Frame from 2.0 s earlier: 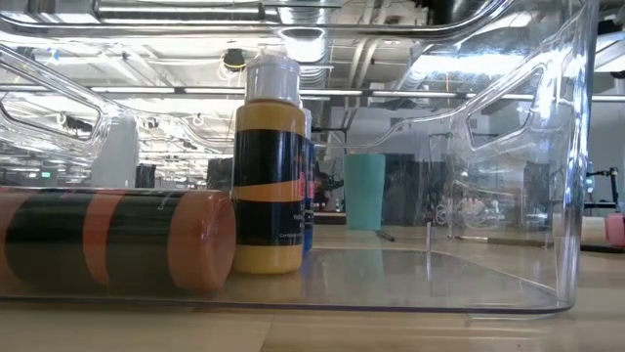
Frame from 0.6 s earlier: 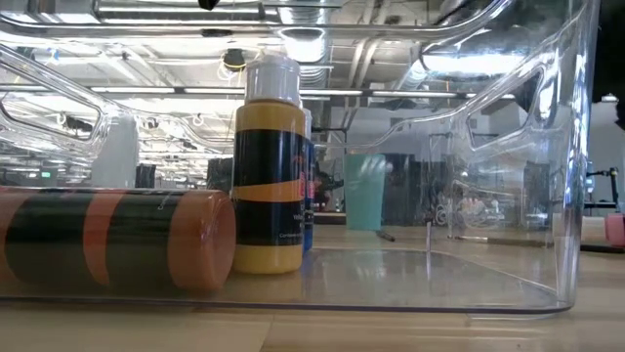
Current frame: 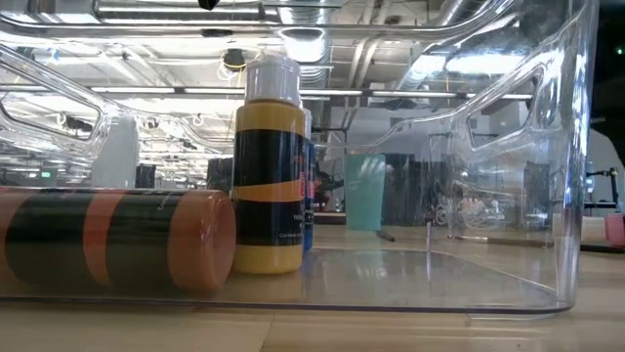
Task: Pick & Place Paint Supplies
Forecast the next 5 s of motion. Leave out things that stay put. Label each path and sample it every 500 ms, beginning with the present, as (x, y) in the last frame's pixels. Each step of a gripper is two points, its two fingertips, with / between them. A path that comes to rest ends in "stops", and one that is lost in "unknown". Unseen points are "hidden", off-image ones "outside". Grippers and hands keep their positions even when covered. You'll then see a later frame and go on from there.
pink paint bottle: (617, 231) (617, 231) (614, 232) (585, 190) (485, 93) (393, 2) hidden hidden hidden hidden hidden
robot's left gripper: outside outside outside outside outside (311, 9)/outside outside outside outside (353, 2)/outside outside
robot's right gripper: outside outside outside (623, 213)/outside (457, 100)/(470, 113) outside/(362, 10) outside/(352, 0) outside outside stops

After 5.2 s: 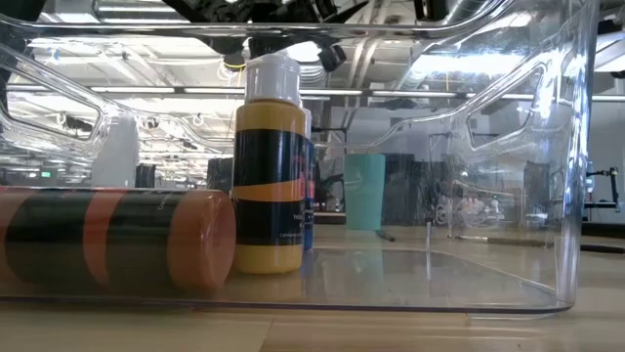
pink paint bottle: hidden hidden hidden hidden hidden hidden hidden hidden hidden (245, 3) (269, 8)
robot's right gripper: outside outside outside outside outside outside outside outside outside outside/(367, 27) outside/(372, 17)

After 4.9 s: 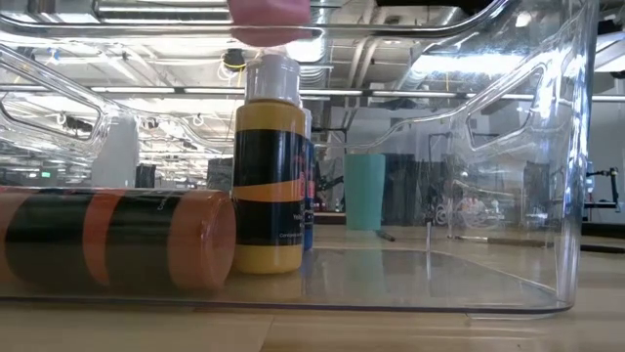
pink paint bottle: (270, 8) (267, 10) (273, 29) (278, 50) (265, 66) (262, 75) (275, 76) (276, 81) (265, 100) (244, 138) (225, 163)
robot's left gripper: outside outside outside outside outside outside outside outside (286, 12)/(289, 3) (254, 75)/(256, 68) (250, 76)/(254, 63)

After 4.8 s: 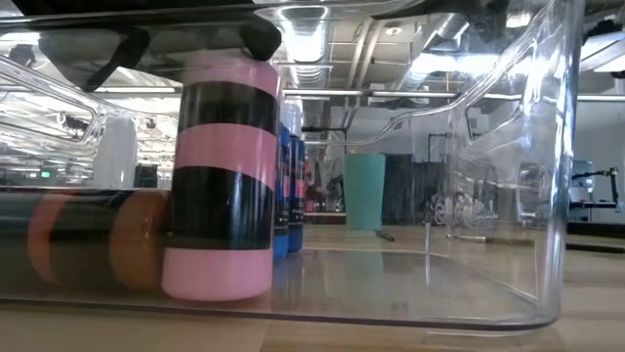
robot's left gripper: (251, 73)/(253, 66) (250, 76)/(254, 63) (250, 77)/(256, 55) (254, 31)/outside (260, 4)/outside outside outside outside outside outside outside
robot's right gripper: outside/(372, 21) outside/(371, 22) outside/(369, 24) outside/(369, 24) outside/(369, 24) outside/(369, 24) outside/(367, 17) outside outside outside (414, 29)/(427, 51)

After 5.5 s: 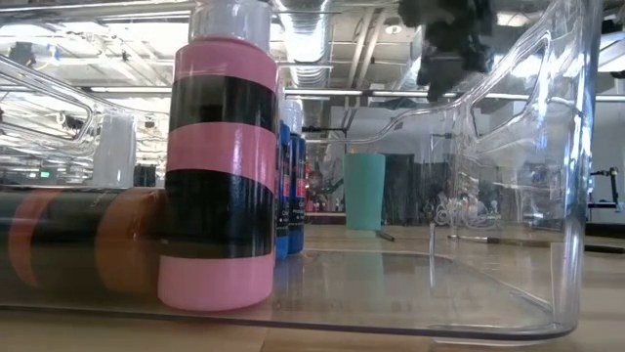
black-handled paintbrush: (543, 243) (543, 243) (543, 243) (543, 243) (543, 243) (543, 243) (543, 243) (531, 229) (479, 167) (397, 108) (374, 123)
robot's left gripper: outside outside outside (248, 33)/(247, 20) (238, 29)/(236, 16) (238, 30)/(236, 17) (238, 30)/(237, 17) (239, 22)/(238, 7) (239, 18)/(238, 3) (241, 19)/(240, 5) (242, 32)/(242, 20)
robot's right gripper: (420, 96)/(429, 109) (455, 136)/(472, 149) (468, 192)/(484, 195) (461, 214)/(473, 216) (454, 225)/(467, 225) (457, 241)/(469, 237) (457, 256)/(466, 252) (467, 256)/(467, 256) (436, 184)/(436, 184) (377, 87)/(377, 87) (367, 101)/(367, 101)

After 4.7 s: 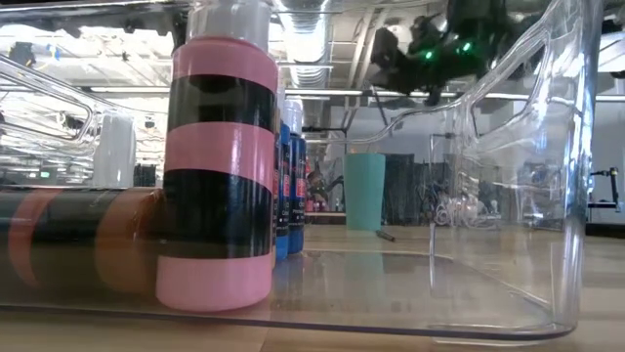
black-handled paintbrush: (379, 106) (371, 135) (369, 155) (366, 175) (362, 186) stops
robot's left gripper: (241, 24)/(241, 11) (242, 38)/(242, 27) (241, 47)/(242, 37) (240, 57)/(240, 47) (240, 55)/(241, 45) (242, 6)/outside outside outside outside outside outside
robot's right gripper: (370, 88)/(370, 88) (365, 105)/(365, 105) (360, 115)/(360, 115) (359, 124)/(361, 125) (358, 94)/(370, 99) (379, 13)/(389, 27) outside outside outside outside (374, 28)/(382, 45)

